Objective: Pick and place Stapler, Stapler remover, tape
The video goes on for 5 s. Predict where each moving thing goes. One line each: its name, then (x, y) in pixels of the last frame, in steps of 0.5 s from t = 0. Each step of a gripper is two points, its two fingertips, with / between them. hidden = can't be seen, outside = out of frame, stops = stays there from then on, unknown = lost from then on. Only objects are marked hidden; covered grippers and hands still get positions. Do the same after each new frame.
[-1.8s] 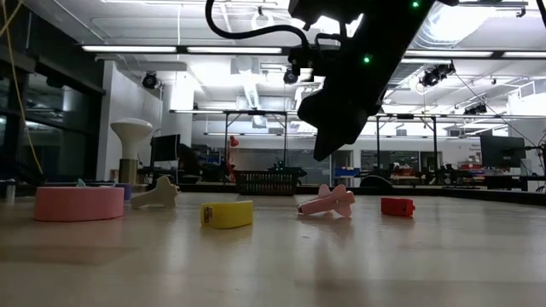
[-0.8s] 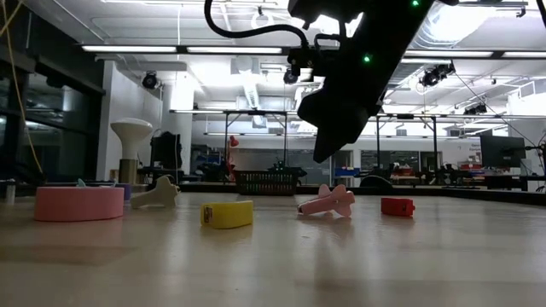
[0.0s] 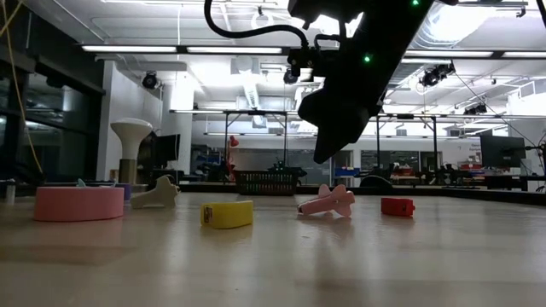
purple tape roll: (110, 192) (110, 192) (110, 192) (110, 192) (110, 192) (110, 192) (110, 192) (112, 190) (121, 183) (131, 176) (157, 137)
robot's left gripper: outside outside outside outside (86, 60)/(44, 61) (111, 116)/(76, 124) (116, 165)/(79, 175) (114, 183)/(81, 193) (103, 192)/(84, 197) (106, 193)/(102, 194) (172, 146)/(169, 147)
robot's right gripper: (319, 160)/(328, 149) (318, 160)/(327, 149) (318, 160)/(327, 149) (319, 160)/(327, 149) (318, 161)/(326, 149) (325, 163)/(332, 151) (329, 163)/(335, 151) (329, 163)/(335, 151) (329, 163)/(335, 151) (327, 160)/(334, 148) (316, 132)/(326, 118)

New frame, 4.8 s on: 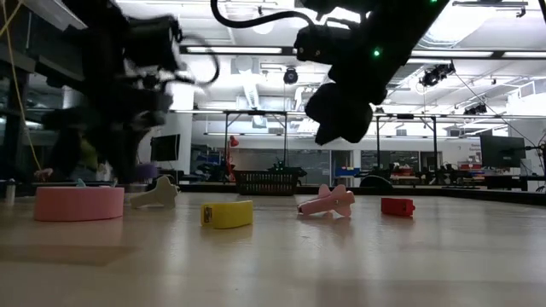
purple tape roll: (136, 172) (188, 84) (223, 23) (222, 15) (220, 11) (222, 14) (225, 18) (303, 49) (403, 78) hidden hidden
robot's left gripper: (133, 175)/(130, 176) (209, 72)/(205, 72) (211, 18)/(205, 17) (209, 14)/(202, 13) (206, 3)/(199, 2) (209, 6)/(201, 5) (233, 21)/(214, 18) (236, 48)/(218, 50) (224, 76)/(205, 79) (217, 85)/(196, 88) (217, 84)/(196, 88)
robot's right gripper: (319, 141)/(328, 127) (311, 114)/(322, 99) (287, 71)/(298, 56) (243, 20)/(256, 10) (232, 16)/(244, 9) (236, 11)/(238, 10) (238, 13)/(240, 12) (282, 33)/(284, 33) (468, 91)/(467, 93) outside outside

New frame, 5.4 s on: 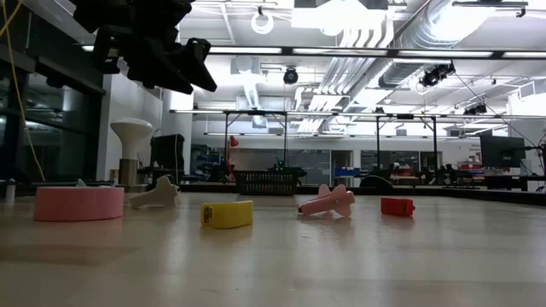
small red stapler: (398, 206) (398, 206) (398, 206) (398, 206) (398, 206) (398, 206) (398, 206) (398, 206) (398, 206) (390, 206) (408, 196)
robot's left gripper: (213, 88)/(192, 92) (213, 89)/(191, 92) (210, 92)/(188, 96) (207, 97)/(185, 101) (205, 100)/(182, 104) (201, 104)/(177, 108) (200, 104)/(176, 108) (199, 105)/(175, 109) (198, 106)/(174, 110) (195, 109)/(170, 112) (194, 111)/(169, 115)
robot's right gripper: outside outside outside outside outside (422, 104)/(438, 108) (400, 185)/(425, 181) (384, 201)/(421, 193) (387, 209)/(414, 203) (389, 211)/(403, 208) (412, 199)/(417, 197)

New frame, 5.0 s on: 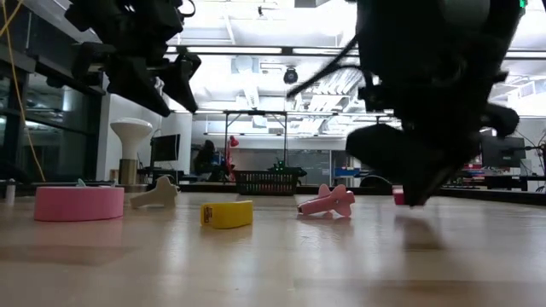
small red stapler: (408, 196) (330, 162) (286, 146) (280, 153) (282, 165) (278, 185) stops
robot's left gripper: (194, 111)/(169, 115) (190, 119)/(168, 126) (189, 120)/(167, 127) (197, 113)/(178, 120) (197, 113)/(179, 119) (198, 113)/(180, 118) (196, 114)/(179, 119) (194, 116)/(176, 121) (193, 116)/(175, 122) (183, 124)/(162, 129) (175, 129)/(154, 134)
robot's right gripper: (412, 199)/(417, 197) (344, 146)/(346, 144) (290, 146)/(291, 145) (282, 155)/(282, 154) (286, 168)/(287, 166) (283, 170)/(286, 164) (285, 142)/(287, 136) (287, 126)/(283, 122) (297, 115)/(286, 113) (300, 106)/(285, 103) (314, 170)/(290, 161)

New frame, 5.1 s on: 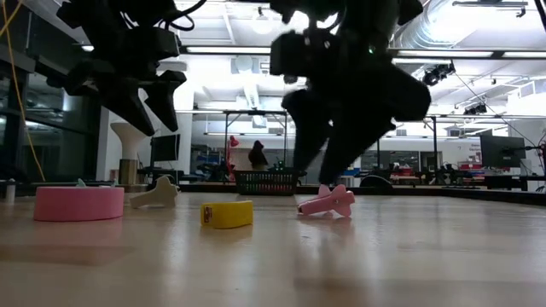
pink staple remover: (328, 202) (328, 202) (328, 202) (328, 201) (322, 200) (303, 171) (264, 108) (230, 69) (227, 68) stops
robot's left gripper: (175, 129)/(154, 134) (175, 130)/(153, 135) (175, 130)/(154, 135) (175, 130)/(154, 135) (175, 130)/(154, 135) (194, 114)/(173, 119) (222, 79)/(202, 85) (229, 68)/(212, 73) (235, 59)/(219, 63) (234, 60)/(219, 64) (230, 64)/(225, 65)
robot's right gripper: (322, 182)/(297, 173) (350, 210)/(322, 198) (347, 209)/(322, 198) (348, 208)/(329, 200) (342, 206)/(334, 202) (319, 177)/(316, 173) (275, 117)/(277, 113) (240, 79)/(243, 77) stops

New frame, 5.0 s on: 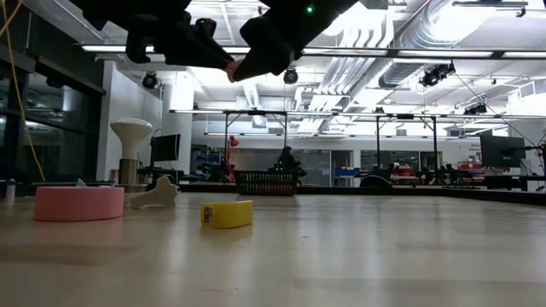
pink staple remover: (225, 67) (223, 70) (201, 89) hidden hidden hidden hidden hidden hidden hidden hidden
robot's left gripper: (230, 64)/(225, 65) (229, 67)/(223, 69) (219, 85)/(212, 87) (135, 108)/(120, 104) outside outside outside outside outside (59, 37)/outside (82, 3)/(35, 7)
robot's right gripper: (237, 76)/(240, 74) (236, 76)/(239, 74) (240, 76)/(252, 68) (264, 104)/(275, 95) (264, 116)/(273, 110) (263, 116)/(272, 111) (262, 120)/(268, 116) (289, 135)/(281, 132) (293, 122)/(270, 119) (261, 140)/(234, 137) (250, 182)/(222, 172)

